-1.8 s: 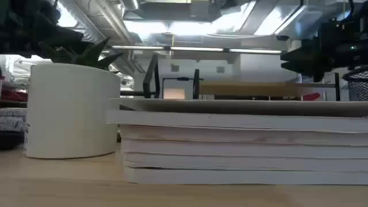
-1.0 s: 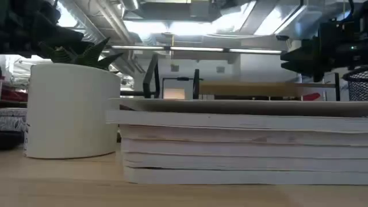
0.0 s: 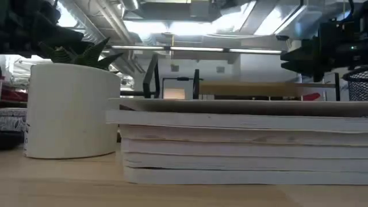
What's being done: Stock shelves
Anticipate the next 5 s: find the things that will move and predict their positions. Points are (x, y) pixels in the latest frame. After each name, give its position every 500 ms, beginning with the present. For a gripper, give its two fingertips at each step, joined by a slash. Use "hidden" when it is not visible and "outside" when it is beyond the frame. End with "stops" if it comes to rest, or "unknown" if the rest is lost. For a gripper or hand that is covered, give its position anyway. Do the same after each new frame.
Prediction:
left gripper: (83, 36)/(94, 45) (86, 36)/(94, 45) (87, 37)/(93, 46) (89, 17)/(95, 31) (97, 11)/(99, 26) (109, 21)/(103, 34) (121, 32)/(106, 42) (103, 43)/(91, 52) (85, 54)/(81, 63) (68, 66)/(74, 75) (52, 78)/(66, 86)

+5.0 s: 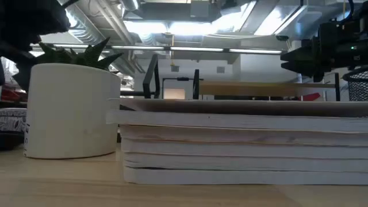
succulent in white pot: (73, 103) (73, 103) (73, 103) (77, 103) (101, 104) (113, 104) (122, 103) (140, 103) (160, 104) (179, 104) (186, 104)
stack of books: (248, 141) (248, 141) (248, 141) (248, 141) (253, 141) (264, 142) (278, 143) (291, 144) (304, 144) (317, 144) (319, 144)
left gripper: (52, 78)/(66, 86) (14, 78)/(66, 76) (6, 84)/(62, 79) (29, 105)/(72, 98) (56, 108)/(89, 104) (68, 104)/(100, 104) (78, 98)/(110, 104) (106, 94)/(126, 105) (138, 91)/(144, 108) (171, 87)/(161, 110) (179, 90)/(166, 111)

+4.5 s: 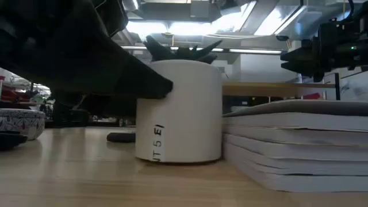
succulent in white pot: (179, 104) (186, 104) (192, 103) (200, 104) (213, 108) (216, 107) (226, 106) (229, 109) (231, 96) (226, 65) (220, 35)
stack of books: (317, 144) (319, 144) (321, 144) (325, 144) (333, 144) (334, 144) (335, 144) stops
black stapler: (134, 123) (136, 123) (137, 123) (140, 123) (146, 122) (146, 122) (146, 122) (146, 122) hidden hidden hidden
left gripper: (171, 87)/(161, 110) (179, 90)/(166, 111) (187, 93)/(171, 111) (197, 97)/(179, 113) (213, 108)/(191, 119) (210, 116)/(190, 123) (226, 99)/(203, 114) (232, 122)/(208, 129) (237, 125)/(209, 124) (238, 86)/(205, 89) (239, 46)/(201, 53)

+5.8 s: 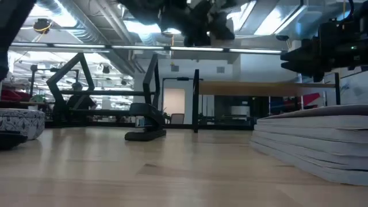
succulent in white pot: (217, 23) (223, 57) (220, 66) (219, 67) (218, 66) (216, 65) (214, 65) (213, 67) (214, 67) (215, 68) (217, 68)
wooden shelf with black frame: (263, 95) (263, 95) (262, 95) (262, 95) (261, 95) (259, 95) (258, 95) stops
left gripper: (233, 38)/(209, 43) (236, 69)/(213, 71) (231, 78)/(209, 78) (231, 80)/(209, 78) (229, 77)/(207, 76) (227, 73)/(205, 72) (225, 71)/(203, 71) (223, 76)/(201, 76) (225, 78)/(203, 79) (225, 80)/(204, 79) (228, 80)/(206, 79)

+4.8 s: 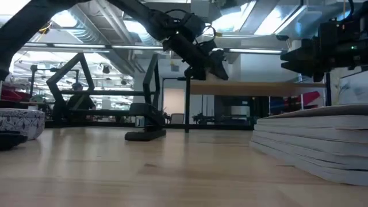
left gripper: (227, 79)/(205, 79) (229, 80)/(207, 79) (227, 78)/(205, 79) (223, 79)/(202, 79) (225, 79)/(203, 79) (225, 79)/(203, 79) (227, 75)/(205, 78) (227, 70)/(205, 74) (226, 65)/(205, 69) (221, 63)/(203, 65) (217, 61)/(200, 61)

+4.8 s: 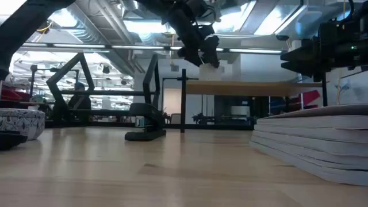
left gripper: (218, 67)/(201, 67) (216, 51)/(199, 52) (214, 35)/(197, 38) (181, 34)/(156, 40) (158, 30)/(132, 44) (153, 23)/(130, 45) (151, 21)/(126, 48) (138, 10)/(116, 37) (123, 0)/(104, 25) (119, 0)/(103, 29) (119, 0)/(102, 31)
right gripper: (281, 57)/(281, 66) (281, 57)/(281, 66) (281, 57)/(281, 66) (281, 57)/(281, 66) (281, 57)/(281, 66) (287, 45)/(283, 56) (301, 7)/(289, 18) (296, 0)/(287, 3) outside outside outside

